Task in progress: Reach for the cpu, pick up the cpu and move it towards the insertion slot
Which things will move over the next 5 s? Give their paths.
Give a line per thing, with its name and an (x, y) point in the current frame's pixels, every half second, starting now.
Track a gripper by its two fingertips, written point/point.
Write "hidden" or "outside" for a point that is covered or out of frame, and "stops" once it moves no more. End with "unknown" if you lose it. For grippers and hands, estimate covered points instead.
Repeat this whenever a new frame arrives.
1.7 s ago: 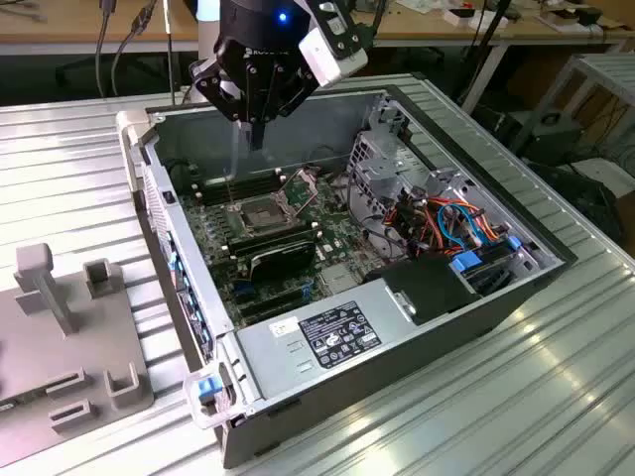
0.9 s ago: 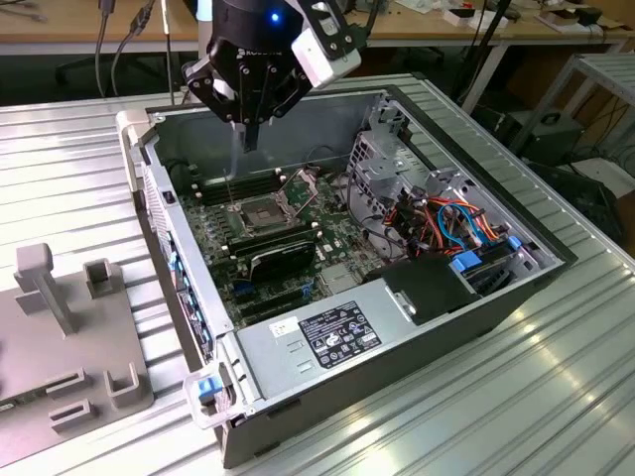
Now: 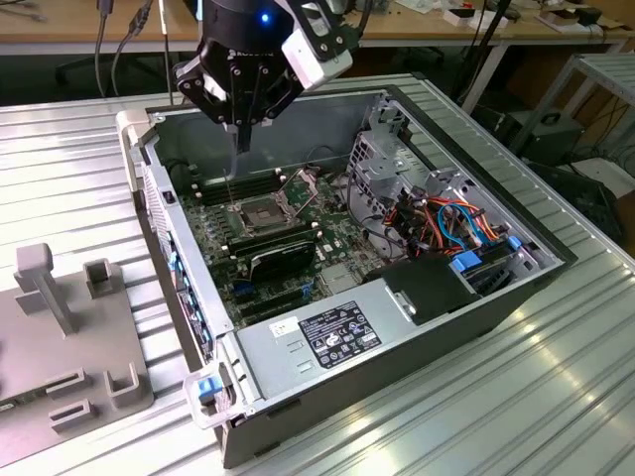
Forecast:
black two-finger robot gripper: (240, 153)/(246, 152) (238, 153)/(244, 152) (236, 154)/(242, 153) (235, 154)/(241, 153) (233, 155)/(239, 154) (231, 155)/(237, 154) (228, 156)/(234, 155) (225, 156)/(232, 155) (223, 157)/(230, 156) (220, 157)/(226, 156) (217, 157)/(223, 156)

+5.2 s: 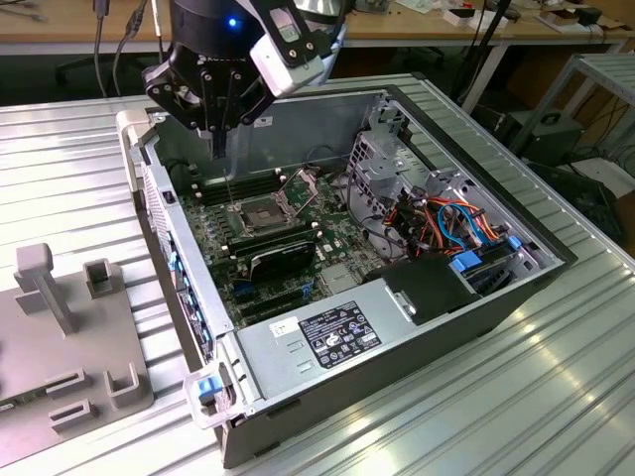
black two-finger robot gripper: (216, 158)/(222, 157) (213, 159)/(219, 158) (209, 160)/(216, 159) (206, 160)/(213, 159) (203, 161)/(210, 160) (200, 161)/(207, 160) (196, 162)/(203, 161) (193, 163)/(200, 162) (190, 164)/(197, 163) (187, 164)/(194, 163) (184, 165)/(191, 164)

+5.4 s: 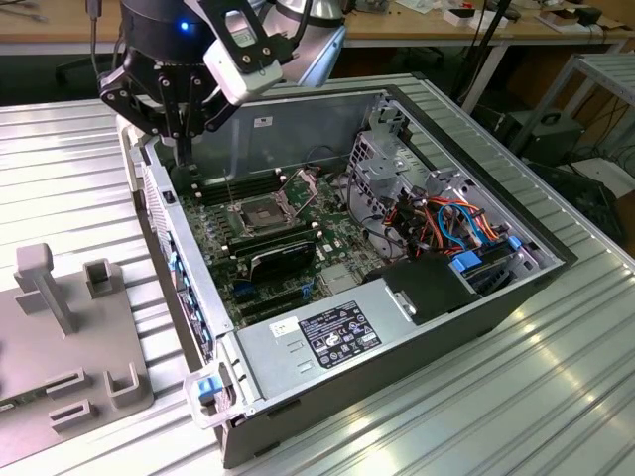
black two-finger robot gripper: (182, 166)/(189, 165) (178, 166)/(185, 165) (175, 167)/(182, 166) (172, 168)/(179, 167) (168, 168)/(175, 167) (164, 169)/(172, 168) (161, 170)/(169, 169) (157, 170)/(165, 169) (154, 171)/(161, 170) (150, 172)/(157, 171) (146, 174)/(153, 172)

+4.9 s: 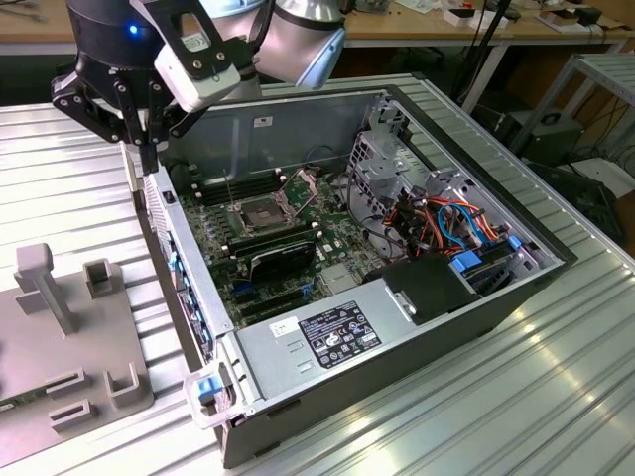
black two-finger robot gripper: (147, 174)/(154, 172) (141, 175)/(149, 173) (136, 176)/(144, 174) (133, 177)/(141, 175) (128, 178)/(136, 176) (123, 179)/(131, 177) (120, 180)/(128, 178) (116, 181)/(124, 179) (110, 182)/(118, 180) (104, 183)/(112, 181) (98, 184)/(106, 182)

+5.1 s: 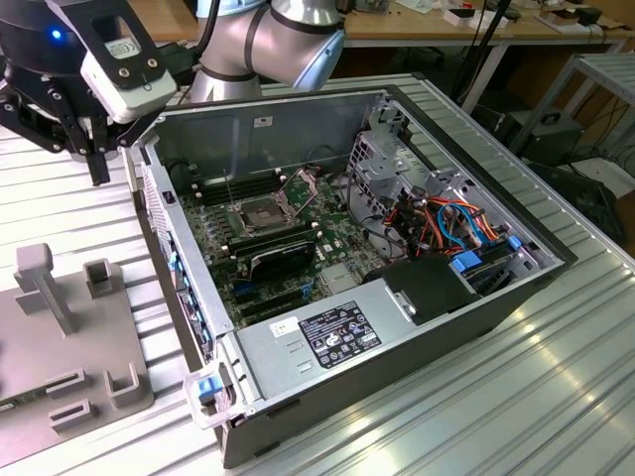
black two-finger robot gripper: (97, 184)/(105, 182) (92, 185)/(101, 183) (87, 186)/(96, 184) (82, 187)/(91, 185) (76, 189)/(85, 187) (71, 190)/(80, 188) (66, 191)/(75, 189) (60, 192)/(69, 190) (54, 194)/(63, 192) (48, 195)/(57, 193) (42, 196)/(51, 194)

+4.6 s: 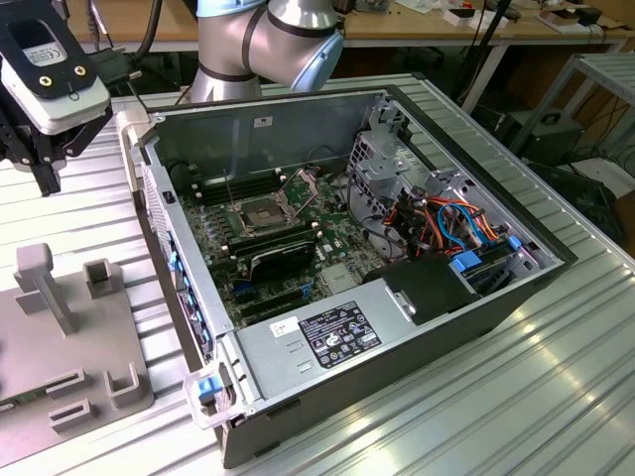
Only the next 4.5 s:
black two-finger robot gripper: (47, 195)/(56, 193) (41, 196)/(50, 194) (36, 198)/(45, 196) (30, 199)/(39, 197) (24, 200)/(33, 198) (18, 201)/(27, 199) (11, 203)/(21, 201) (6, 204)/(16, 202) (3, 205)/(13, 202) (1, 205)/(10, 203)

